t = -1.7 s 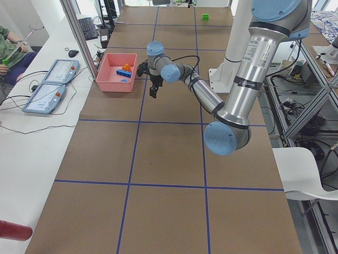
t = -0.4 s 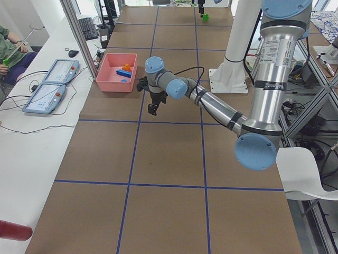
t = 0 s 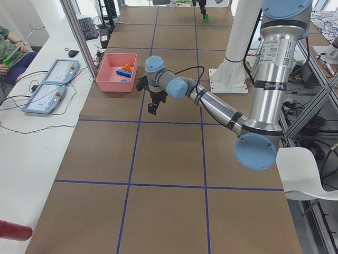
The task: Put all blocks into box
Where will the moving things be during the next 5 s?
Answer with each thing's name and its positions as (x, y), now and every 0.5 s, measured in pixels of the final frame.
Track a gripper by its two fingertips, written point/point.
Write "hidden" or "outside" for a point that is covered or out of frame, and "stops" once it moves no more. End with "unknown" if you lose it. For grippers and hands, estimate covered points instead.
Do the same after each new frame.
green block: (205, 18) (205, 18) (205, 18) (202, 18) (197, 19) (192, 19) (175, 19) (156, 18) (142, 20) (135, 33) (128, 47)
robot's right gripper: (205, 18)/(203, 13) (205, 17)/(203, 13) (205, 18)/(204, 14) (205, 18)/(204, 16) (203, 18)/(202, 16) (194, 19)/(193, 18) (175, 19)/(174, 18) (154, 18)/(154, 17) (141, 20)/(141, 18) (127, 31)/(128, 30) (121, 46)/(123, 44)

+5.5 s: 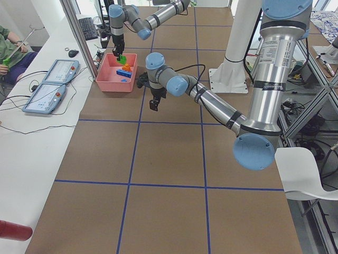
green block: (122, 60) (122, 65) (122, 71) (121, 76) stops
robot's left gripper: (156, 110)/(164, 99) (156, 111)/(164, 99) (156, 111)/(164, 99) (156, 111)/(164, 99) (154, 117)/(162, 105) (150, 137)/(157, 122) (158, 166)/(164, 149) (162, 173)/(168, 155) (163, 176)/(168, 158) stops
robot's right gripper: (119, 60)/(121, 58) (119, 67)/(121, 65) (118, 69)/(122, 65) (116, 67)/(122, 61) (125, 54)/(129, 47) (136, 40)/(139, 34) (146, 25)/(147, 20) (155, 14)/(154, 9) (167, 6)/(166, 2) (178, 4)/outside (179, 2)/outside

